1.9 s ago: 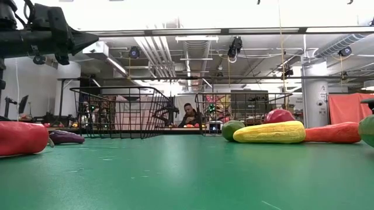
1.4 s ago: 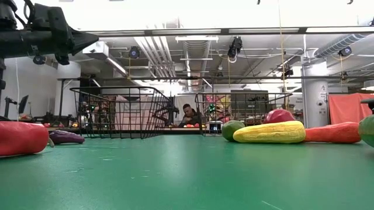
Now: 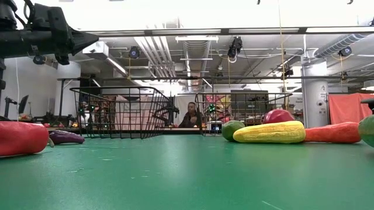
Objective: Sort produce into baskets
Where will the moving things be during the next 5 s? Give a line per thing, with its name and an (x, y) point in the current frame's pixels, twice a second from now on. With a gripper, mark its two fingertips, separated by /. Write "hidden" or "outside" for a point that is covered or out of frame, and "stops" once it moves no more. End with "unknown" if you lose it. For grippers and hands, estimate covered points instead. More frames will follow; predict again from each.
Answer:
robot's left gripper: (98, 38)/(98, 38) (98, 39)/(98, 39) (99, 39)/(99, 39) outside (102, 6)/(102, 6) (104, 19)/(104, 19) (126, 21)/(126, 21) (152, 13)/(152, 13) (161, 15)/(161, 15) (181, 6)/(181, 6) outside
robot's right gripper: outside outside outside outside (298, 6)/(296, 9) (300, 40)/(299, 43) (285, 45)/(284, 48) (275, 70)/(273, 72) (276, 88)/(275, 89) (265, 77)/(264, 78) (263, 75)/(262, 76)

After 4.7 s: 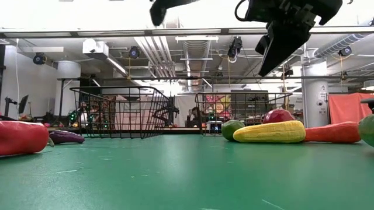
robot's left gripper: outside outside (206, 9)/(206, 9) outside outside outside outside (157, 22)/(157, 22) outside outside outside
robot's right gripper: (263, 75)/(262, 76) (266, 66)/(266, 67) (280, 60)/(279, 60) (278, 60)/(277, 61) (277, 60)/(276, 60) (276, 58)/(275, 59) (273, 56)/(272, 57) (273, 56)/(272, 57) (264, 47)/(263, 49) (248, 28)/(247, 29) (267, 60)/(266, 61)

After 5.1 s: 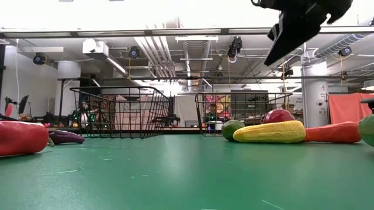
yellow corn cob: (271, 132) (271, 132) (271, 132) (272, 130) (234, 69) (229, 70) (241, 97) (242, 123) (241, 129) stops
robot's left gripper: outside outside outside outside outside outside outside outside outside outside (71, 82)/(69, 81)
robot's right gripper: (268, 66)/(267, 67) (268, 99)/(264, 98) (277, 133)/(271, 126) (280, 138)/(276, 135) (216, 51)/(218, 51) (242, 89)/(245, 89) (239, 91)/(246, 91) (229, 64)/(235, 69) (232, 25)/(233, 38) (234, 23)/(232, 40) (230, 17)/(228, 35)

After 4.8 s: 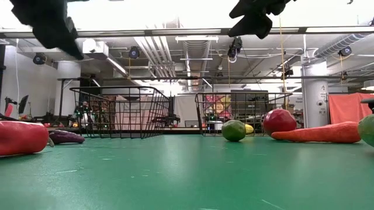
purple eggplant: (65, 138) (65, 138) (65, 138) (65, 138) (66, 137) (75, 121) (89, 99) hidden hidden hidden hidden
robot's left gripper: (78, 61)/(78, 60) (66, 101)/(61, 102) (65, 120)/(60, 126) (63, 137)/(59, 144) (61, 142)/(59, 145) (69, 131)/(67, 134) (114, 56)/(114, 55) outside outside stops
robot's right gripper: (230, 17)/(228, 35) (230, 17)/(228, 35) (231, 17)/(228, 35) (229, 15)/(227, 34) (229, 15)/(226, 33) (229, 15)/(226, 33) outside/(210, 17) outside outside outside outside

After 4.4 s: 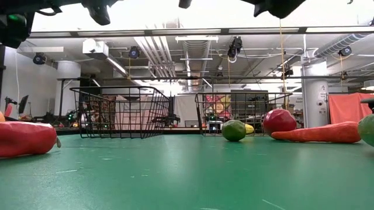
purple eggplant: hidden hidden hidden hidden hidden (182, 23) (227, 84) (250, 104) (257, 108) (255, 114) (252, 115)
robot's left gripper: outside outside outside outside outside (136, 16)/(142, 3) (133, 22)/(140, 11) (133, 22)/(141, 11) (134, 22)/(141, 12) (131, 24)/(139, 16) (131, 24)/(139, 16)
robot's right gripper: outside outside outside outside outside (178, 23)/(179, 25) (221, 83)/(222, 83) (247, 108)/(248, 108) (251, 108)/(252, 108) (253, 116)/(254, 116) (249, 119)/(250, 119)

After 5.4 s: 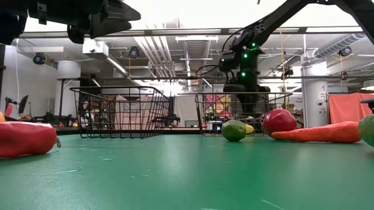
purple eggplant: (250, 115) (241, 109) (236, 107) (235, 107) (232, 116) (221, 130) (213, 131) stops
robot's left gripper: (131, 24)/(139, 16) (131, 25)/(139, 16) (131, 25)/(139, 17) (131, 25)/(139, 17) (131, 25)/(139, 17) (131, 25)/(139, 17) (131, 25)/(139, 16) (141, 15)/(148, 4) (151, 31)/(151, 24) (127, 56)/(123, 53) (132, 54)/(130, 51)
robot's right gripper: (246, 115)/(247, 115) (231, 108)/(231, 108) (227, 108)/(227, 107) (229, 108)/(229, 108) (228, 108)/(229, 108) (228, 106)/(229, 106) (220, 74)/(221, 75) (224, 34)/(224, 36) (234, 38)/(235, 41) (234, 66)/(238, 70) (226, 104)/(232, 101)

